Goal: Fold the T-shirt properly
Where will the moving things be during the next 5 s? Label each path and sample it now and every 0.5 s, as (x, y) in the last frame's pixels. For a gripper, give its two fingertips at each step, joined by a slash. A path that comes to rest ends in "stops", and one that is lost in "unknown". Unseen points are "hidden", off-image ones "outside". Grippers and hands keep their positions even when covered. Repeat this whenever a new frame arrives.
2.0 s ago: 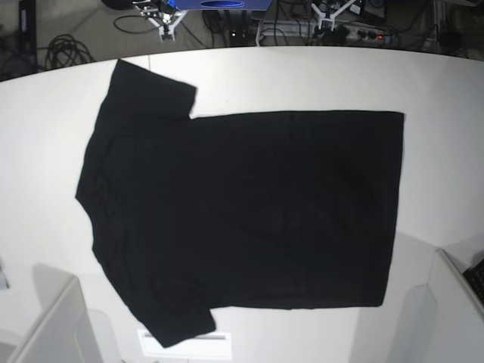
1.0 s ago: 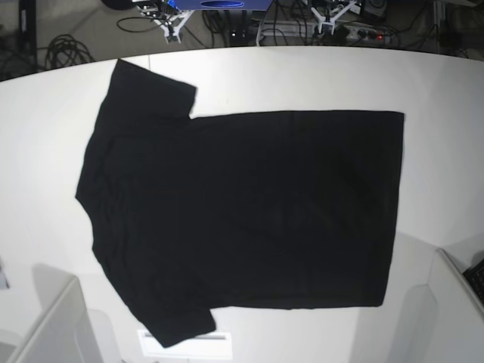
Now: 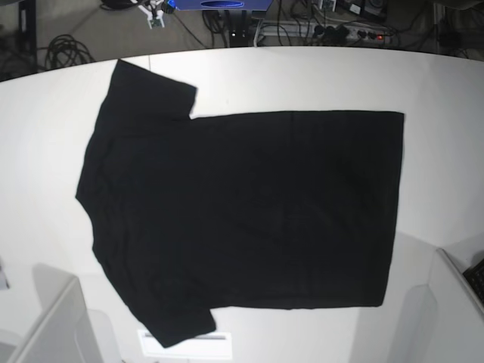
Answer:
robot's left gripper: outside outside (371, 21)/(371, 21) (397, 59)/(397, 59) (419, 70)/(390, 72) (410, 85)/(395, 87) (448, 95)/(427, 102) (442, 105)/(426, 108) (432, 96)/(409, 104) (406, 117)/(385, 125) (398, 127)/(380, 137)
robot's right gripper: (167, 4)/(167, 4) (135, 0)/(135, 0) (114, 18)/(114, 18) (83, 68)/(83, 68) (108, 109)/(92, 101) (97, 110)/(86, 98) (121, 106)/(110, 96) (119, 102)/(115, 98) (123, 100)/(122, 99) stops

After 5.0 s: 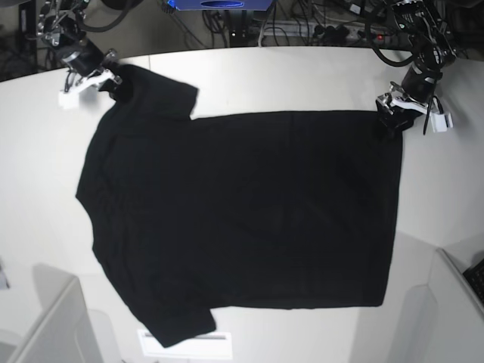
black T-shirt: (234, 206) (234, 206) (241, 191) (241, 182) (240, 183) (241, 191) (242, 200) (244, 209) (245, 215) stops
robot's left gripper: (398, 127)/(380, 137) (386, 124)/(385, 125) (390, 98)/(389, 99) (393, 91)/(392, 91) (399, 111)/(398, 111) (404, 130)/(404, 130) (407, 146)/(406, 146) (413, 154)/(413, 154) (412, 156)/(411, 156) (412, 164)/(412, 164) (403, 180)/(403, 180)
robot's right gripper: (123, 100)/(123, 100) (122, 98)/(121, 97) (121, 85)/(120, 85) (121, 79)/(120, 79) (124, 114)/(123, 114) (123, 146)/(122, 146) (122, 165)/(122, 165) (124, 186)/(123, 185) (124, 206)/(124, 205) (146, 221)/(145, 221) (132, 236)/(131, 236)

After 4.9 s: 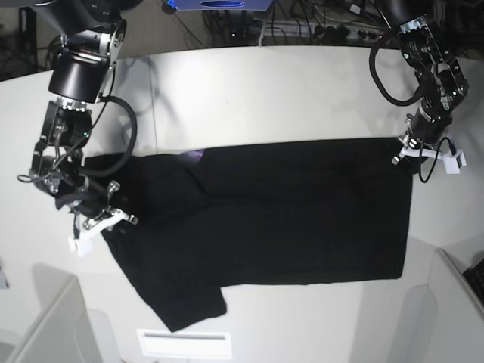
black T-shirt: (247, 219) (246, 219) (246, 219) (247, 219) (247, 219) (247, 219) (247, 218) (247, 218) (247, 215) (250, 191) (250, 173)
robot's left gripper: (404, 176)/(403, 177) (403, 192)/(403, 192) (403, 186)/(403, 186) (447, 177)/(423, 197) (427, 136)/(409, 157) (421, 150)/(406, 173) (406, 157)/(396, 169) (400, 158)/(399, 159) (405, 153)/(404, 154) (406, 126)/(405, 126) (405, 102)/(404, 103)
robot's right gripper: (134, 236)/(133, 236) (132, 235)/(132, 235) (138, 242)/(126, 233) (116, 231)/(106, 221) (107, 174)/(97, 157) (107, 166)/(99, 147) (100, 180)/(93, 161) (94, 173)/(91, 166) (87, 168)/(86, 167) (89, 148)/(88, 147) (94, 118)/(94, 117)

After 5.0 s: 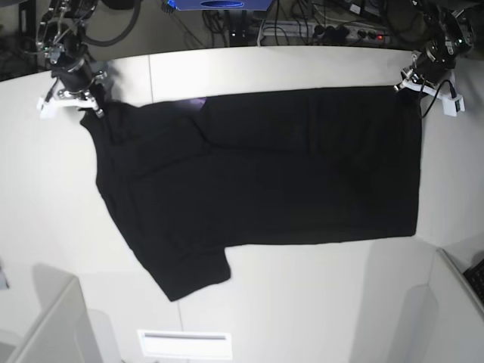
black T-shirt: (250, 173) (249, 156) (248, 149) (247, 145) (262, 140) (265, 138) stops
robot's left gripper: (405, 102)/(404, 103) (404, 86)/(403, 86) (405, 83)/(403, 83) (405, 82)/(403, 83) (443, 75)/(424, 87) (473, 81)/(450, 99) (482, 112)/(467, 119) (478, 116)/(477, 116) (481, 115)/(474, 118) outside/(460, 146) (455, 193)/(430, 201)
robot's right gripper: (94, 118)/(94, 117) (87, 102)/(86, 100) (87, 90)/(86, 88) (88, 83)/(87, 82) (91, 90)/(83, 77) (87, 115)/(79, 102) (105, 206)/(95, 194) (146, 249)/(127, 235) (171, 243)/(149, 237) (163, 235)/(162, 234) (162, 235)/(161, 235)

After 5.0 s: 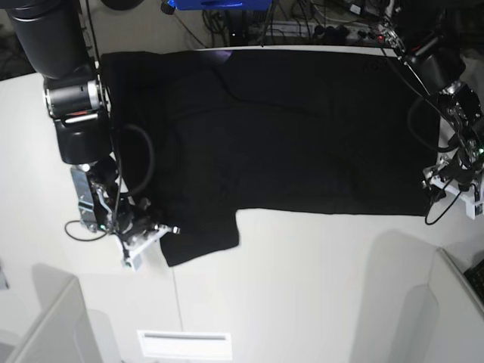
black T-shirt: (265, 138) (265, 138) (265, 138) (265, 140) (264, 139) (264, 136) (263, 133) (262, 129) (261, 124) (260, 117) (261, 111)
robot's left gripper: (455, 193)/(430, 201) (442, 211)/(416, 218) (433, 215)/(409, 222) (419, 216)/(418, 217) (427, 217)/(426, 217) (426, 201)/(425, 201) (427, 198)/(426, 198) (433, 191)/(432, 191) (431, 176)/(430, 176) (437, 173)/(435, 173) (444, 155)/(442, 155)
robot's right gripper: (162, 235)/(161, 235) (162, 235)/(161, 235) (162, 235)/(161, 235) (158, 238)/(157, 237) (149, 250)/(148, 250) (140, 238)/(139, 238) (132, 223)/(131, 223) (126, 211)/(125, 211) (132, 190)/(131, 190) (117, 181)/(116, 181) (116, 159)/(114, 159)

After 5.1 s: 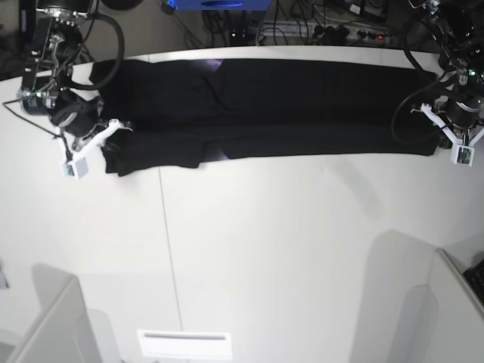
black T-shirt: (262, 110) (265, 108) (266, 107) (266, 107) (266, 107) (263, 128) (258, 142) (257, 144) (257, 144) (260, 144) (276, 141)
robot's left gripper: (442, 147)/(440, 147) (440, 128)/(438, 127) (440, 127)/(439, 126) (453, 129)/(428, 123) (428, 111)/(428, 111) (416, 126)/(416, 126) (436, 163)/(435, 163) (464, 136)/(437, 146) (430, 141)/(402, 152) (407, 143)/(404, 144) (431, 139)/(429, 140)
robot's right gripper: (118, 153)/(117, 153) (124, 135)/(123, 135) (125, 122)/(124, 121) (133, 119)/(116, 116) (154, 127)/(154, 127) (139, 146)/(139, 146) (138, 179)/(137, 179) (152, 172)/(151, 172) (153, 163)/(152, 163) (154, 156)/(153, 156) (154, 151)/(153, 151)

